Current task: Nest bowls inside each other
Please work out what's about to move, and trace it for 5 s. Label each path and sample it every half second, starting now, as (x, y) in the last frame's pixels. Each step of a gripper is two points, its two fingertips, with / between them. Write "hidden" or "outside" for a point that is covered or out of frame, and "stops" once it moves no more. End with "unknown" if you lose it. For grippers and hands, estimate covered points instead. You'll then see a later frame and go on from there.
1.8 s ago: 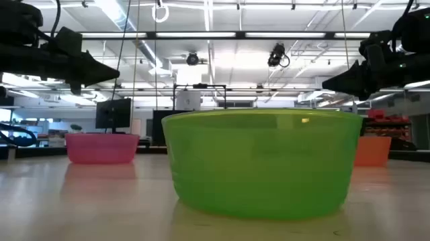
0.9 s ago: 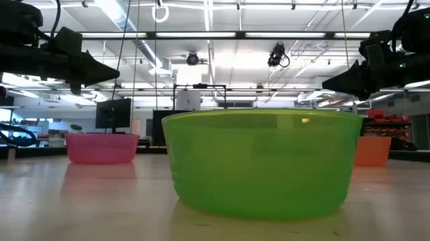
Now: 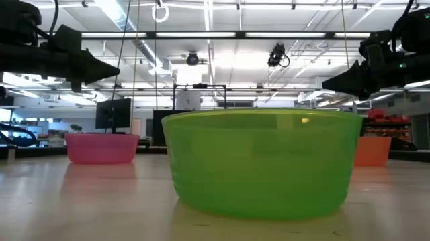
pink bowl: (102, 148) (102, 148) (102, 148) (102, 148) (102, 148) (102, 148) (101, 148) (97, 147) (94, 148) (94, 148) (100, 146)
robot's left gripper: (119, 71)/(119, 70) (119, 70)/(119, 69) (119, 70)/(119, 69) (117, 47)/(117, 46) (122, 63)/(122, 61) (116, 112)/(117, 112) (105, 116)/(105, 116) (88, 140)/(89, 139) (100, 134)/(101, 134) (100, 135)/(101, 135) (97, 136)/(99, 136)
robot's right gripper: (322, 86)/(322, 87) (322, 86)/(322, 87) (322, 84)/(322, 86) (327, 47)/(326, 50) (321, 78)/(321, 80) (323, 98)/(324, 99) (329, 97)/(329, 99) (331, 94)/(331, 96) stops

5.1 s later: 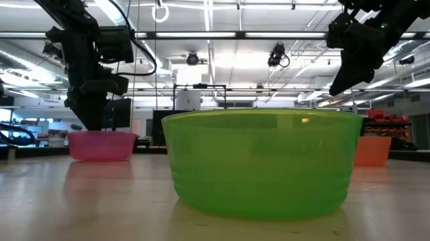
robot's left gripper: (97, 136)/(99, 136) (97, 136)/(99, 136) (102, 125)/(104, 125) (87, 139)/(89, 140) (87, 145)/(88, 146) (99, 138)/(101, 138) (141, 106)/(143, 105) (145, 104)/(146, 103) (99, 124)/(100, 124) (97, 126)/(98, 126) (104, 127)/(104, 127)
robot's right gripper: (331, 93)/(332, 95) (331, 93)/(331, 95) (331, 93)/(331, 95) (331, 93)/(332, 95) (331, 93)/(332, 95) (332, 94)/(332, 95) (343, 103)/(344, 104) (360, 120)/(362, 121) (355, 126)/(357, 127) (359, 126)/(361, 128) (369, 131)/(373, 133)

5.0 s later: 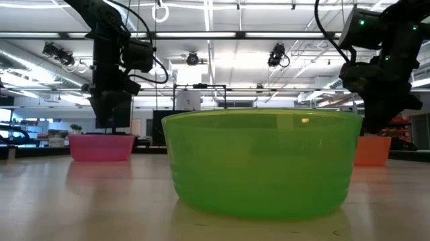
orange bowl: (357, 151) hidden hidden hidden (283, 96) (251, 102) (230, 96) hidden hidden hidden hidden
robot's left gripper: (104, 127)/(104, 127) (107, 127)/(108, 127) (113, 126)/(114, 126) (119, 125)/(120, 126) (123, 123)/(123, 123) (121, 102)/(122, 102) (113, 95)/(113, 95) (107, 100)/(107, 100) stops
robot's right gripper: (369, 131)/(373, 133) (379, 148)/(383, 149) (360, 153)/(361, 153) (334, 134)/(335, 134) (289, 100)/(289, 100) (258, 107)/(258, 107) (237, 104)/(237, 104) (238, 127)/(238, 127) (247, 140)/(247, 140) (253, 142)/(253, 142) (254, 136)/(256, 137)

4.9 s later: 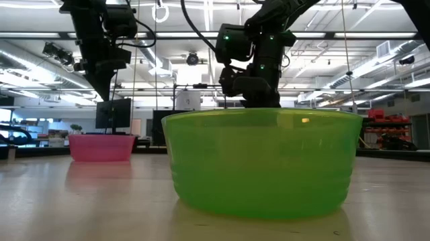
robot's right gripper: (253, 139)/(255, 140) (255, 130)/(257, 131) (267, 108)/(269, 109) (344, 80)/(344, 84) outside outside outside outside outside outside outside

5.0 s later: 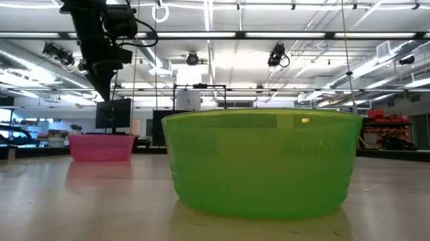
blue bowl: hidden hidden (429, 155) (380, 137) (323, 103) (271, 76) (245, 91) (247, 111) hidden hidden hidden
robot's right gripper: outside outside outside (371, 123)/(371, 123) (326, 103)/(326, 103) (281, 76)/(281, 76) (255, 90)/(255, 90) (257, 110)/(257, 110) (258, 121)/(258, 121) (261, 126)/(261, 126) (259, 126)/(259, 126)

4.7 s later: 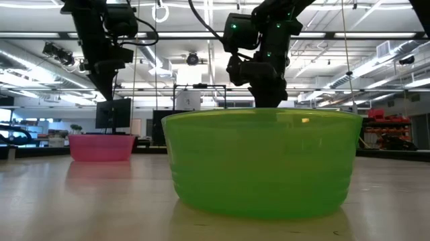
pink bowl: (101, 147) (101, 147) (101, 147) (101, 147) (101, 147) (101, 147) (101, 147) (99, 148) (102, 147) (109, 142) (141, 123)
robot's left gripper: (110, 100)/(110, 100) (110, 100)/(110, 100) (110, 100)/(110, 100) (110, 100)/(111, 100) (107, 108)/(108, 108) (94, 123)/(94, 122) (88, 123)/(88, 122) (78, 141)/(77, 141) (92, 142)/(91, 143) (107, 139)/(107, 139) (145, 92)/(145, 92)
robot's right gripper: (261, 126)/(261, 126) (258, 127)/(258, 127) (253, 130)/(254, 131) (255, 128)/(257, 129) (257, 105)/(259, 106) (258, 80)/(259, 81) (258, 78)/(259, 80) (258, 78)/(259, 80) (258, 78)/(259, 80) (258, 76)/(259, 78) (294, 109)/(295, 108)

